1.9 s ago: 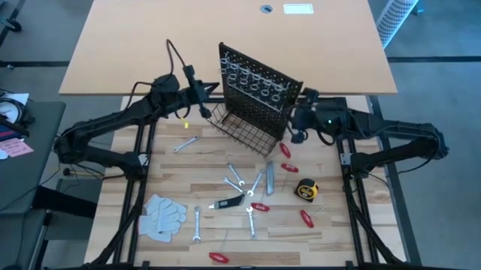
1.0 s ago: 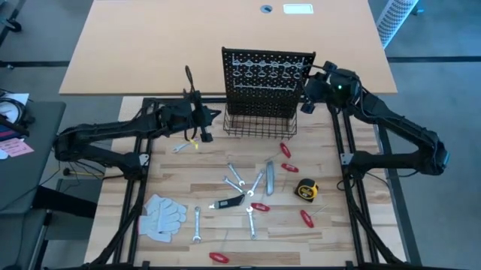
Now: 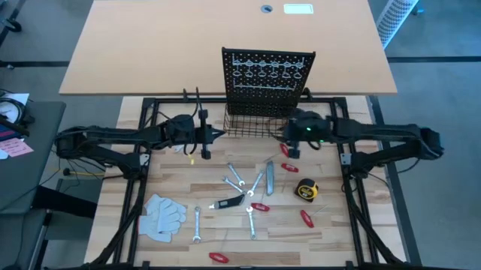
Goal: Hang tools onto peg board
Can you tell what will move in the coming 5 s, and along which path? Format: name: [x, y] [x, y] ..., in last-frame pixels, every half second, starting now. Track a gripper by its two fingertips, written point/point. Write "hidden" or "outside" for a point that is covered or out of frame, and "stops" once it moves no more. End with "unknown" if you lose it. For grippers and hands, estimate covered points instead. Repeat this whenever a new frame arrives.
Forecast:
black pegboard with wire basket: [265, 92] [266, 93] [266, 93] [266, 93] [259, 92] [255, 90] stops
robot's left gripper: [225, 132]/[225, 132] [226, 132]/[226, 132] [226, 132]/[226, 132] [226, 132]/[226, 132] [225, 132]/[226, 132] [226, 132]/[226, 132] [224, 131]/[224, 131] [222, 131]/[222, 131] [215, 141]/[215, 141] [193, 147]/[193, 147] [192, 140]/[196, 144]
robot's right gripper: [277, 138]/[278, 130] [266, 130]/[266, 124] [260, 126]/[261, 119] [262, 141]/[262, 134] [255, 136]/[255, 135] [253, 131]/[253, 131] [251, 129]/[250, 123] [262, 134]/[262, 128] [270, 165]/[270, 162] [261, 170]/[261, 167] [257, 172]/[257, 169]

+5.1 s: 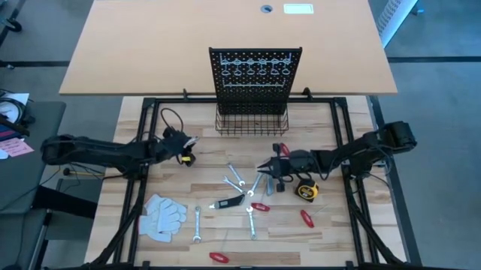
red T-handle hex key: [283, 151] [283, 151] [283, 151] [283, 151] [282, 151] [281, 146] [277, 130] [281, 89] [295, 46] [297, 33] [295, 35]
robot's right gripper: [257, 171]/[256, 168] [272, 156]/[273, 152] [286, 171]/[289, 161] [283, 154]/[290, 147] [284, 155]/[288, 150] [286, 150]/[288, 147] [280, 134]/[282, 129] [285, 85]/[287, 81] [303, 44]/[306, 39] [304, 31]/[306, 27] [301, 35]/[304, 31]

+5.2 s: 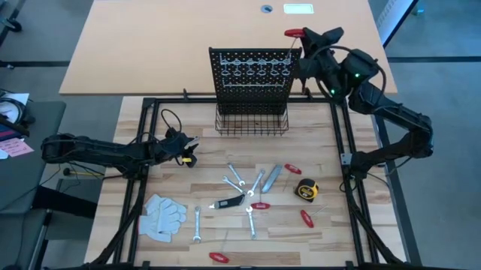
red T-handle hex key: [294, 36] [291, 42] [288, 49] [287, 54] [286, 58] stops
robot's right gripper: [302, 35]/[304, 30] [298, 44]/[299, 40] [294, 48]/[295, 44] [293, 55]/[294, 48] [293, 59]/[295, 50] [299, 73]/[302, 64] [287, 171]/[285, 163] [283, 173]/[285, 161] [288, 173]/[292, 161] [291, 171]/[293, 165] [282, 161]/[283, 157]

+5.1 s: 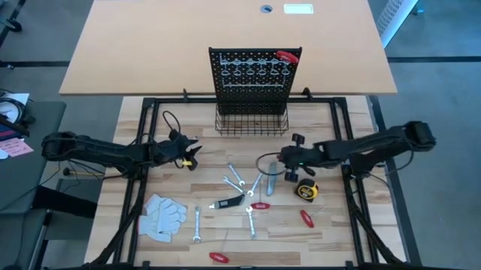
red T-handle hex key: hidden [271, 164] [261, 173] [257, 176] [256, 175] [253, 173] [247, 166] [241, 160] [241, 160] [241, 159] [244, 156]
robot's left gripper: [198, 141]/[202, 146] [215, 150]/[216, 157] [244, 163]/[244, 171] [258, 168]/[257, 179] [259, 170]/[258, 181] [259, 173]/[258, 178] [253, 165]/[254, 170] [239, 154]/[240, 158] stops
robot's right gripper: [279, 160]/[280, 156] [269, 164]/[269, 159] [258, 175]/[256, 169] [256, 182]/[255, 177] [254, 177]/[253, 172] [253, 177]/[252, 172] [253, 171]/[252, 161] [256, 164]/[254, 150] [243, 162]/[240, 151] [243, 157]/[241, 152] [246, 155]/[245, 151]

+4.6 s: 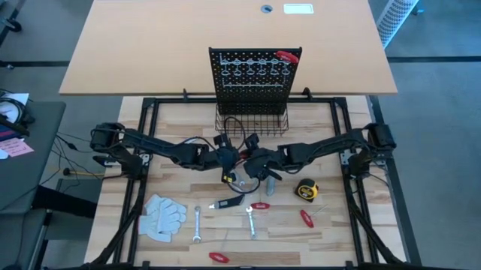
red T-handle hex key: [241, 159] [245, 155] [257, 140] [284, 83] [285, 43] [277, 35] [277, 40] [277, 47] [277, 53] [271, 58] [271, 59]
robot's left gripper: [238, 153]/[239, 158] [235, 153]/[236, 159] [220, 144]/[222, 150] [222, 149]/[225, 154] stops
robot's right gripper: [244, 156]/[242, 151] [249, 153]/[249, 148] [262, 139]/[262, 135] [295, 83]/[299, 79] [288, 37]/[291, 33] [286, 33]/[287, 29] [283, 40]/[285, 35] [282, 50]/[283, 45] [280, 56]/[282, 48] [278, 59]/[280, 48] [257, 75]/[259, 63]

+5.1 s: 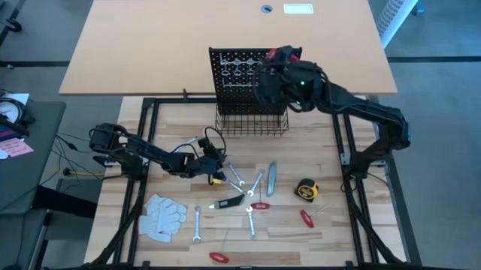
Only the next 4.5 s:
red T-handle hex key: [260, 203] [260, 203] [260, 203] [260, 203] [260, 203] [255, 206] [254, 207] [257, 214] [257, 222] [254, 222]
robot's left gripper: [224, 149]/[226, 155] [224, 150]/[226, 156] [215, 146]/[218, 152] [207, 157]/[209, 163] [216, 166]/[217, 172] [222, 167]/[224, 174] [235, 183]/[236, 190] [248, 203]/[246, 209] [253, 206]/[249, 209] [255, 207]/[253, 210]
robot's right gripper: [257, 68]/[260, 57] [282, 54]/[287, 46] [291, 113]/[292, 106] [266, 182]/[265, 176] [261, 211]/[259, 198] [259, 211]/[259, 204] [257, 208]/[258, 201] [258, 218]/[258, 213] [261, 231]/[259, 226] [256, 221]/[255, 218]

